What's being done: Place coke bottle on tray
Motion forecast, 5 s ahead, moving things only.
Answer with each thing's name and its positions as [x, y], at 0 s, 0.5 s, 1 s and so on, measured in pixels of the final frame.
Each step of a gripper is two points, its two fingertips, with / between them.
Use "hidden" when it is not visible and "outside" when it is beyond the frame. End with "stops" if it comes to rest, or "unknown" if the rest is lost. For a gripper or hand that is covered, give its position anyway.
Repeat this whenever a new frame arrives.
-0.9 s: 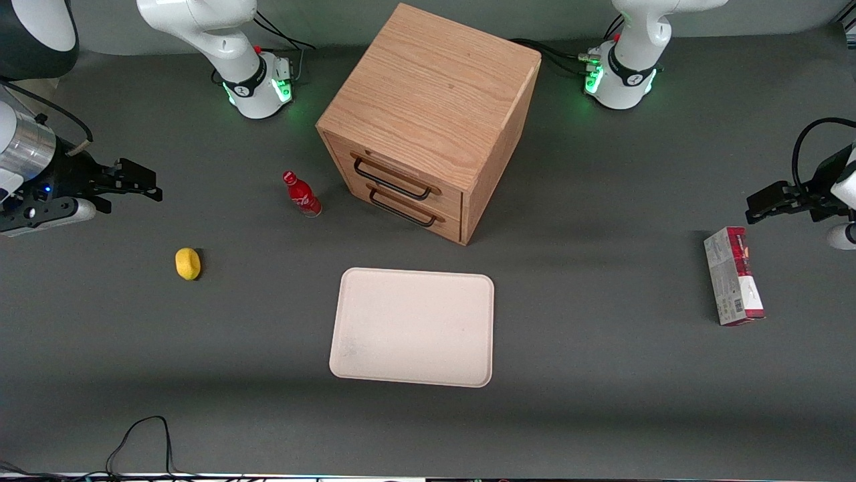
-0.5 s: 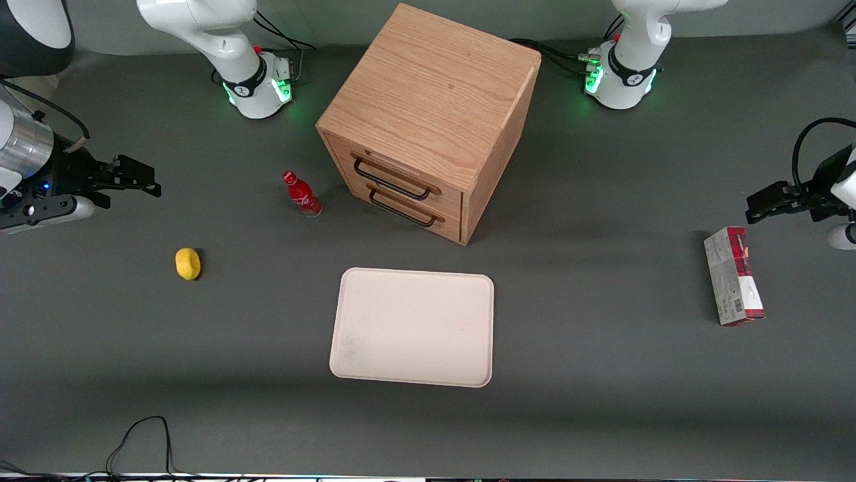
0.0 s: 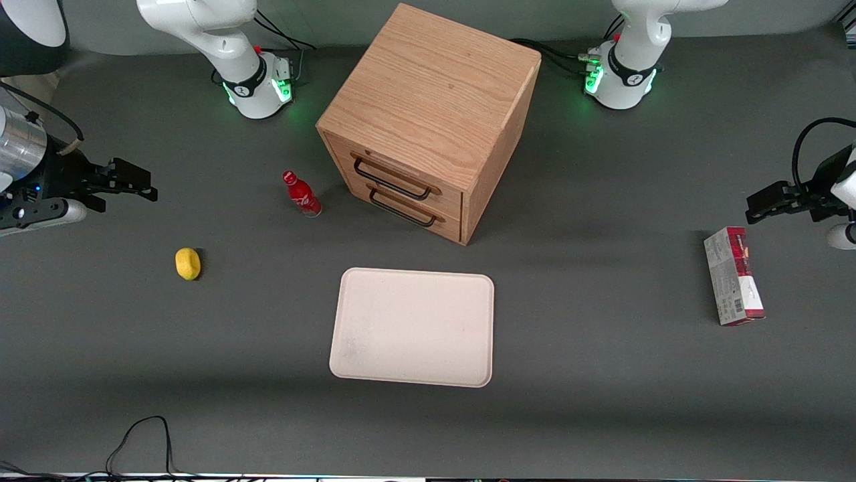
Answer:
red coke bottle: [302, 194] [302, 194] [302, 194] [302, 194] [302, 194] [302, 194] [302, 194] [301, 195] [297, 199] [289, 210] [272, 239]
gripper: [107, 206]/[155, 196] [179, 187]/[228, 182] [203, 158]/[251, 153] [243, 157]/[285, 153] [262, 170]/[300, 166] [271, 179]/[307, 175] [277, 183]/[313, 178] [289, 184]/[305, 182] [290, 184]/[303, 183] [257, 187]/[271, 187] [190, 196]/[207, 197]

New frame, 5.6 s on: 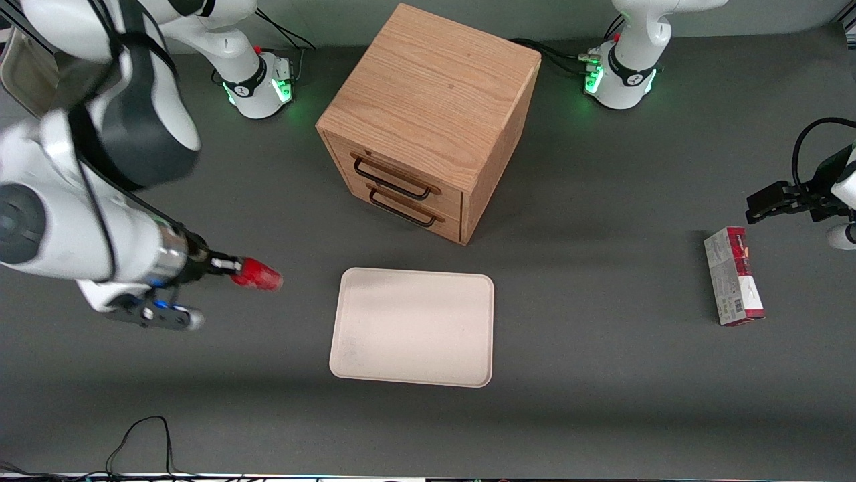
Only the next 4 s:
red coke bottle: [253, 273] [303, 315] [340, 348] stops
gripper: [228, 268]/[244, 270] [305, 330]/[318, 334] [328, 338]/[341, 343] [328, 339]/[341, 345] [312, 336]/[347, 352] [305, 338]/[342, 355] [266, 317]/[306, 331] [169, 244]/[215, 243] [155, 196]/[205, 189]

